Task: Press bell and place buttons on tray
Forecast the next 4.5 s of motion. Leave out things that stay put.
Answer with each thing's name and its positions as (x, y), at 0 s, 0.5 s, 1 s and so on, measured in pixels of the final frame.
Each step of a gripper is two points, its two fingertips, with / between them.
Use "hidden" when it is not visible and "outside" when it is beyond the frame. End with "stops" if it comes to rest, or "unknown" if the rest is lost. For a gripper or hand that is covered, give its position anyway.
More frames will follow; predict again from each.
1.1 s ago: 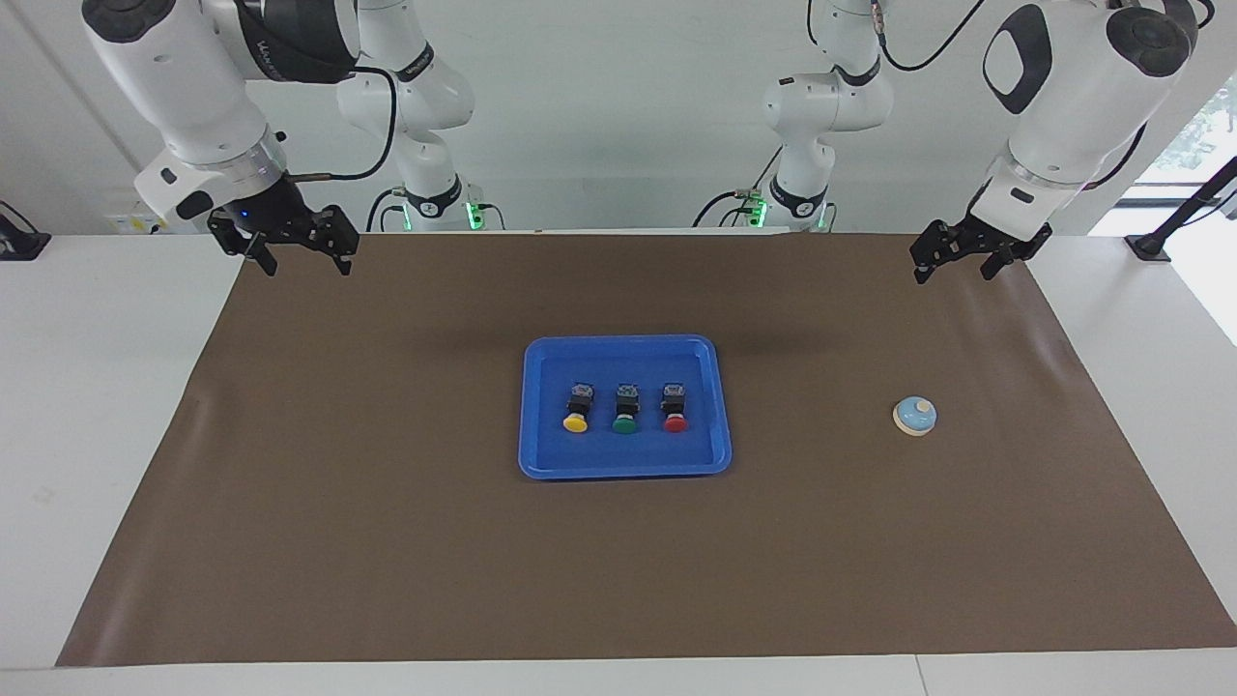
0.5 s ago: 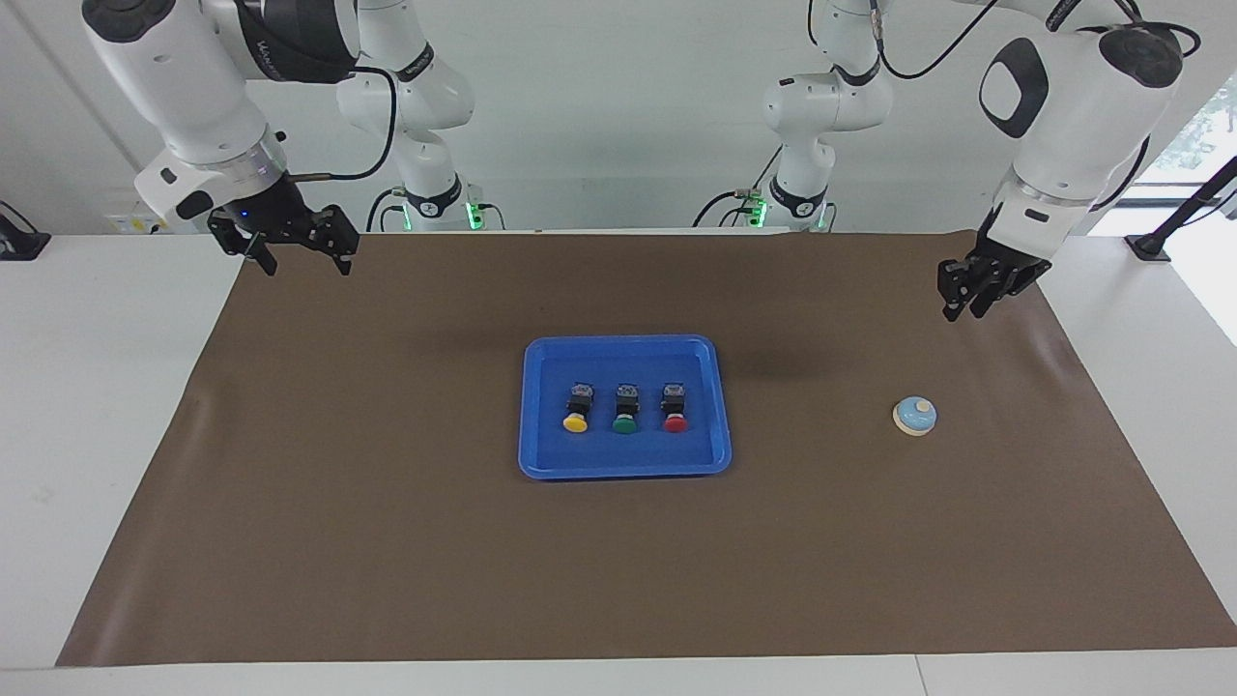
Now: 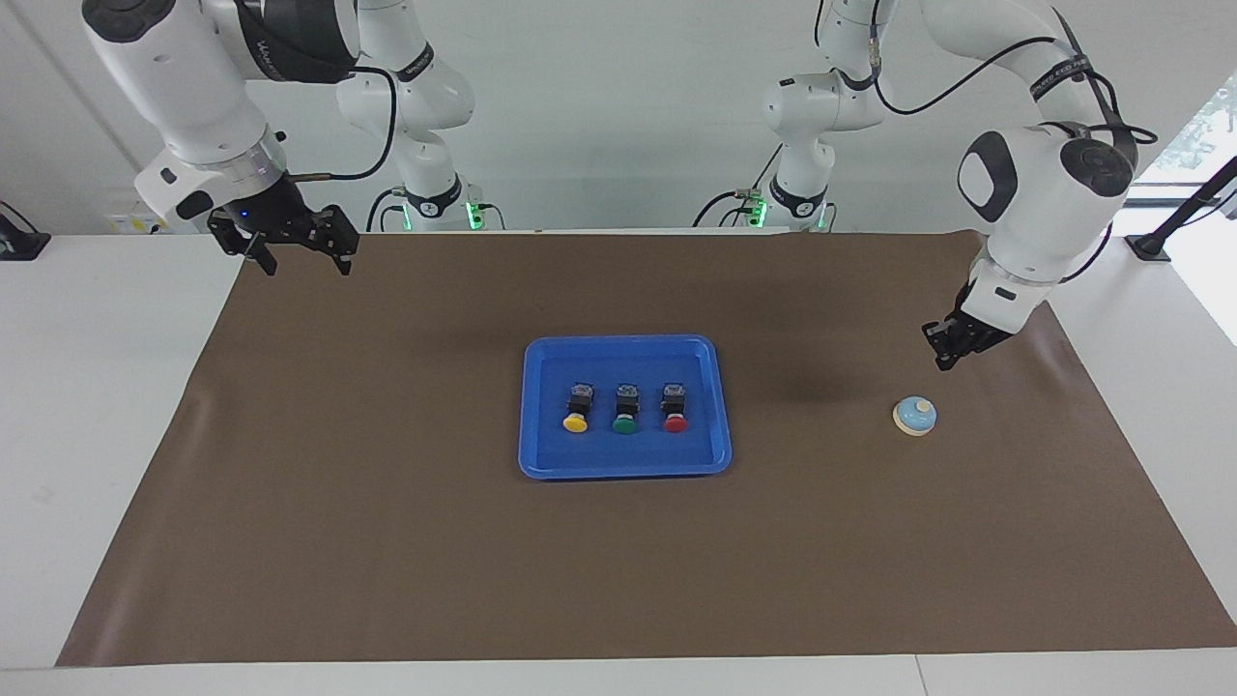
robot's left gripper: (946, 364)/(946, 364) (941, 393)/(942, 392) (932, 406)/(933, 406) (928, 409)/(928, 409) (951, 387)/(960, 386) (937, 336)/(989, 329) (940, 300)/(998, 293) (941, 290)/(1001, 283) (940, 283)/(1001, 276) (944, 273)/(1007, 266)

